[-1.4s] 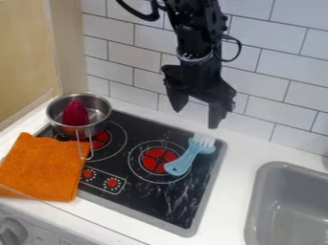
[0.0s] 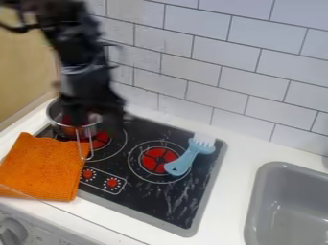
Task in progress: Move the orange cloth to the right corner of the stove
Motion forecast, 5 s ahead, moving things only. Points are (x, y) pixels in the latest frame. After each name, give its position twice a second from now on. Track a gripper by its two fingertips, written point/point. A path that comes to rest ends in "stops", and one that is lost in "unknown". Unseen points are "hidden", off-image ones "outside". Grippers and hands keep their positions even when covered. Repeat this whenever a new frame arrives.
orange cloth: (42, 168) (42, 168) (42, 168) (42, 168) (50, 167) (79, 174) (107, 181) (138, 191) (160, 203) stops
blue scrub brush: (191, 154) (191, 154) (191, 154) (191, 154) (191, 154) (191, 154) (191, 154) (203, 159) (211, 162) stops
black robot gripper: (76, 126)/(115, 138) (33, 132)/(73, 144) (5, 145)/(46, 156) (5, 162)/(44, 172) (15, 161)/(52, 173) (47, 166)/(82, 182) (77, 170)/(113, 190) (111, 178)/(144, 201) (133, 188)/(166, 214) (131, 184)/(164, 210) (131, 156)/(165, 181)

